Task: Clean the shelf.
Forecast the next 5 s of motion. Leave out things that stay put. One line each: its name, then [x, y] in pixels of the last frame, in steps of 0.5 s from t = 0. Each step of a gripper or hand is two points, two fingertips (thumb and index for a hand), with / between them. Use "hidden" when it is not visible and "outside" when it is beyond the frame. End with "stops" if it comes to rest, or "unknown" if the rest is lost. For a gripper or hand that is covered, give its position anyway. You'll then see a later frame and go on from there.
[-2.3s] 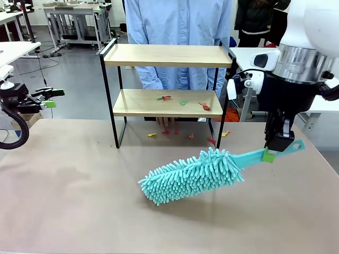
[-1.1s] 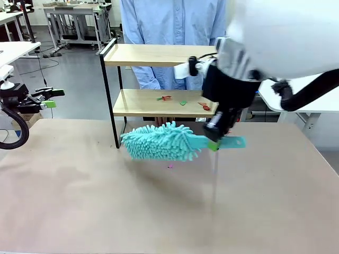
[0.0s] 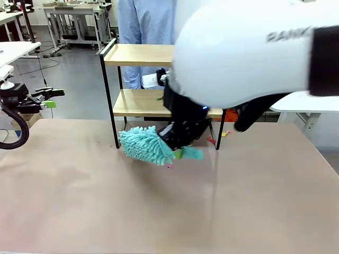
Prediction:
turquoise microfiber duster: [156, 147] [147, 143] [140, 141] [140, 141] hidden hidden hidden hidden hidden [210, 148] [196, 146]
pink paper scrap: [170, 167] [170, 167] [170, 167] [170, 167] [170, 167] [170, 167] [170, 167] [172, 167] [175, 167] stops
robot's right gripper: [181, 154]/[177, 156] [156, 150]/[151, 150] [142, 147]/[138, 147] [141, 148]/[137, 148] [128, 150]/[124, 151] [126, 160]/[122, 160] [126, 161]/[123, 161] [161, 169]/[158, 168] [211, 175]/[207, 175] [217, 175]/[213, 174] [207, 161]/[203, 161]

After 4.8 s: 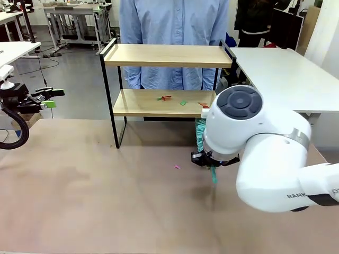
turquoise microfiber duster: [208, 146] [178, 145] [212, 152] [238, 158] stops
human hand: outside outside outside outside outside outside [153, 87]/[148, 89] [165, 88]/[161, 91] [177, 89]/[173, 94] [179, 83]/[176, 87] [178, 83]/[175, 86]
robot's right gripper: [213, 168]/[210, 168] [198, 163]/[194, 164] [247, 178]/[244, 180] [300, 158]/[298, 162] stops

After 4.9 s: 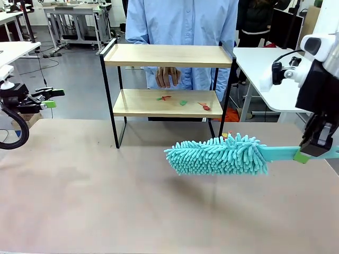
turquoise microfiber duster: [238, 155] [238, 155] [238, 155] [237, 154] [218, 140] [190, 119] [182, 118] [156, 113] [136, 104] [128, 100] [127, 98]
human hand: [178, 83]/[175, 86] [177, 85]/[175, 89] [177, 86]/[174, 90] [176, 88]/[174, 92] [176, 89]/[173, 94] [176, 88]/[174, 93] [176, 88]/[173, 93] [174, 88]/[172, 92] outside outside outside
robot's right gripper: [300, 156]/[299, 159] [300, 156]/[299, 159] [300, 156]/[299, 159] [300, 156]/[299, 159] [277, 149]/[274, 152] [212, 139]/[206, 140] [212, 139]/[206, 141] [180, 137]/[175, 138] [132, 122]/[127, 122] [125, 119]/[120, 118] [126, 120]/[121, 119]

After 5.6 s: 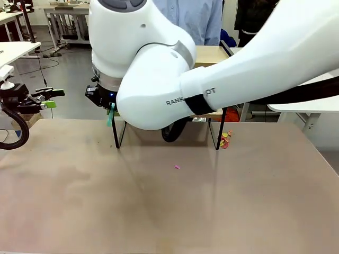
turquoise microfiber duster: [124, 96] [125, 99] [126, 102] [158, 100] [190, 97] [213, 95] [199, 92] [193, 95] [217, 127] [240, 158] [249, 165]
orange paper scrap: hidden hidden hidden hidden hidden [218, 137] [221, 143] [222, 148] stops
red paper scrap: hidden hidden [207, 108] [210, 117] [214, 125] [216, 134] [210, 140] [206, 145] stops
robot's right gripper: [115, 113]/[110, 112] [114, 121]/[111, 120] [119, 120]/[115, 118] [159, 116]/[155, 115] [202, 119]/[198, 118] [222, 113]/[218, 112] [219, 111]/[216, 110] [207, 112]/[204, 112] [247, 142]/[245, 144] [293, 155]/[293, 158] [302, 155]/[302, 158]

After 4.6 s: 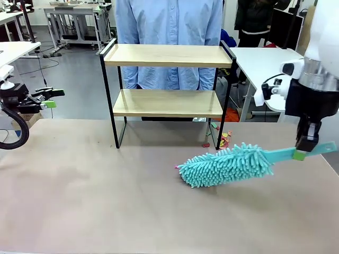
turquoise microfiber duster: [245, 165] [249, 165] [248, 165] [238, 152] [221, 132] [204, 131] [206, 131] [208, 131] stops
robot's left gripper: [56, 104]/[64, 93] [56, 104]/[64, 93] [56, 104]/[64, 93] [56, 104]/[64, 93] [59, 106]/[67, 95] [74, 125]/[80, 112] [86, 130]/[91, 118] [104, 134]/[109, 120] [133, 146]/[138, 129] [151, 143]/[155, 127] [169, 146]/[173, 132]
robot's right gripper: [299, 155]/[298, 158] [302, 155]/[302, 158] [302, 155]/[302, 158] [302, 155]/[302, 158] [279, 131]/[279, 134] [264, 129]/[265, 131] [267, 127]/[269, 129] stops

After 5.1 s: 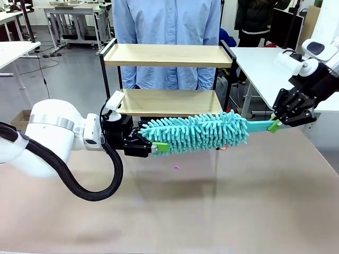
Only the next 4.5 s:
turquoise microfiber duster: [209, 131] [210, 132] [211, 132] [211, 130] [211, 127] [212, 124] [150, 99] [89, 74] [28, 50] [35, 72]
robot's left gripper: [174, 143]/[176, 135] [176, 140]/[176, 138] [176, 141]/[177, 137] [176, 141]/[177, 138] [176, 141]/[177, 138] [170, 130]/[171, 126] [112, 43]/[113, 41] [23, 16]/[21, 15] [5, 56]/[2, 56] [26, 81]/[22, 80]
robot's right gripper: [268, 128]/[269, 130] [268, 128]/[270, 130] [268, 128]/[270, 130] [269, 114]/[280, 130] [313, 68]/[318, 80] [329, 63]/[331, 74] stops

